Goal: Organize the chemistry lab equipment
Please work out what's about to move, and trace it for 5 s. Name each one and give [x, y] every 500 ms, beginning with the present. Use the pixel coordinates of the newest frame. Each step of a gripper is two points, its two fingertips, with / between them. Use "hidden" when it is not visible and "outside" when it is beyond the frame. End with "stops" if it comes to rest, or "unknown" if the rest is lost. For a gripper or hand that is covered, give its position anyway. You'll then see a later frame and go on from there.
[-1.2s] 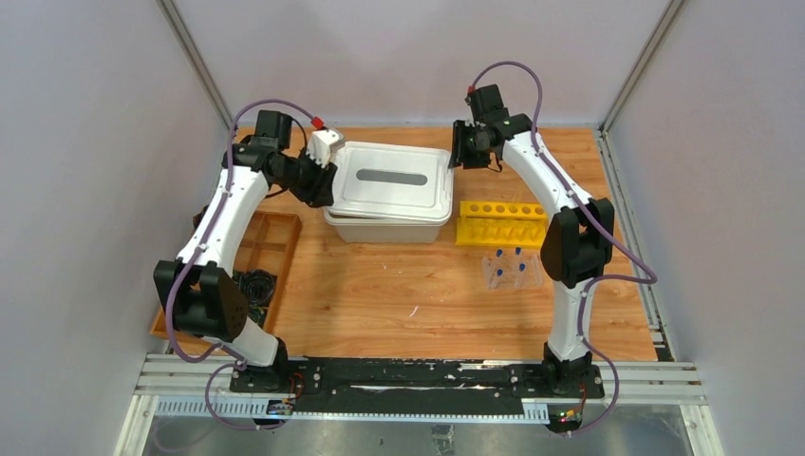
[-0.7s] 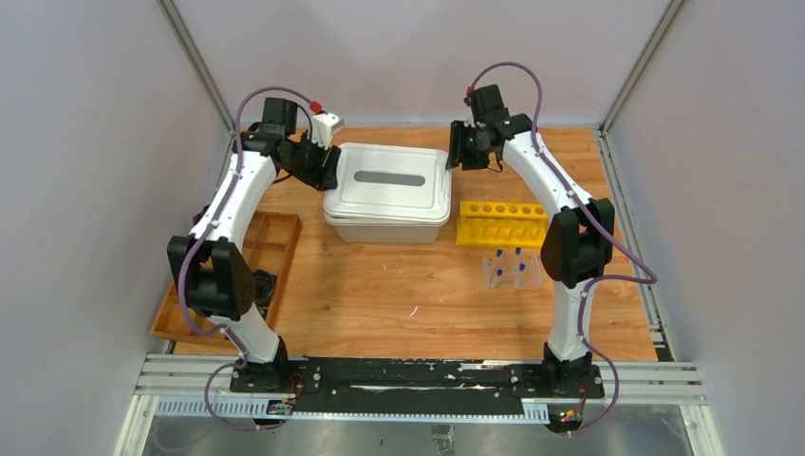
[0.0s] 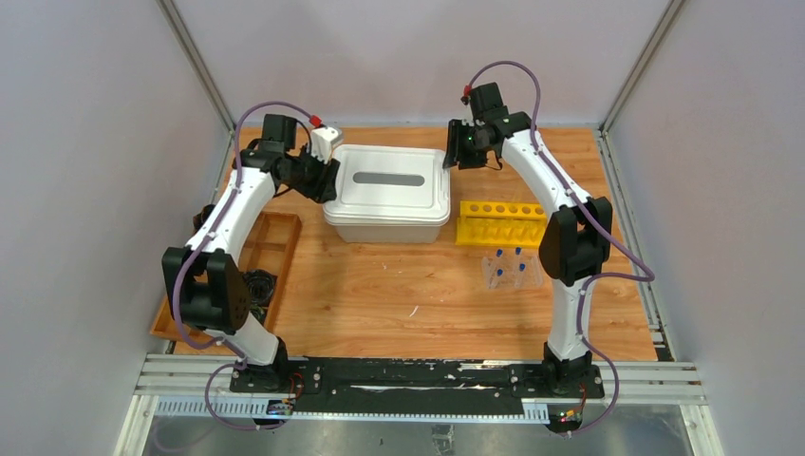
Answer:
robot's left gripper: [322, 188]/[335, 196] [323, 200]/[335, 208] [314, 182]/[335, 196] [318, 165]/[336, 176] [313, 158]/[337, 172] [277, 152]/[315, 169] [288, 239]/[321, 252] [291, 236]/[324, 246] [293, 221]/[326, 230] [282, 222]/[316, 225] [278, 217]/[313, 219]
robot's right gripper: [444, 166]/[458, 167] [445, 171]/[457, 173] [447, 169]/[459, 171] [441, 161]/[450, 162] [440, 160]/[452, 162] [476, 137]/[512, 138] [542, 239]/[583, 249] [554, 247]/[592, 259] [549, 237]/[586, 246] [534, 238]/[570, 242] [535, 230]/[571, 234]

